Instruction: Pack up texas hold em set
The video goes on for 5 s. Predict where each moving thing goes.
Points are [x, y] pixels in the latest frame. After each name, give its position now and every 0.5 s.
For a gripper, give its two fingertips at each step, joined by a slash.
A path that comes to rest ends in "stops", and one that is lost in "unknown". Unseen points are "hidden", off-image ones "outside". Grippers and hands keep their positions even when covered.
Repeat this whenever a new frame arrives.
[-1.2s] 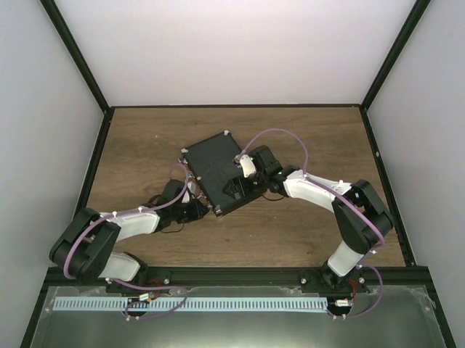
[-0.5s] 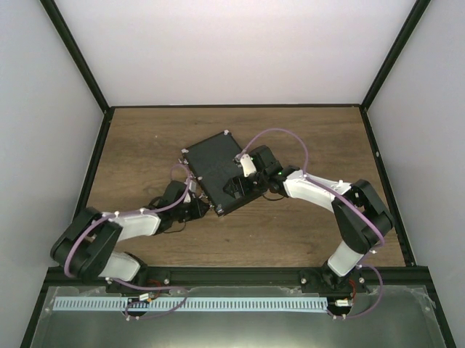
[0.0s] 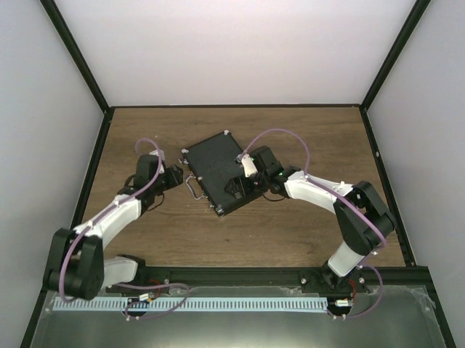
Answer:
robot's left gripper: [169, 175]/[183, 171] [172, 166]/[185, 160] [177, 163]/[183, 160] [178, 164]/[182, 161] [176, 165]/[181, 163] [174, 167]/[180, 164] [180, 167]/[182, 165] [181, 165]/[183, 163] [184, 162]/[184, 162] stops
robot's right gripper: [225, 190]/[241, 184] [225, 189]/[240, 184] [223, 189]/[238, 183] [223, 189]/[238, 183] [227, 180]/[245, 174] [234, 147]/[251, 145] [230, 150]/[245, 148] [229, 153]/[243, 152] stops

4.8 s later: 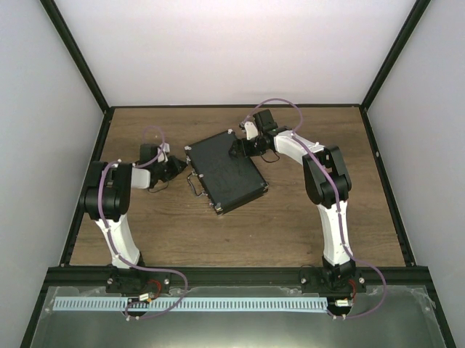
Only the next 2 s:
robot's left gripper: [185, 165]/[186, 164] [187, 163]/[188, 162] [168, 155]/[183, 148] [111, 169]/[130, 156] [110, 167]/[132, 157]
robot's right gripper: [229, 153]/[243, 152] [230, 153]/[244, 151] [235, 148]/[253, 145] [311, 148]/[333, 156] [319, 157]/[342, 163]

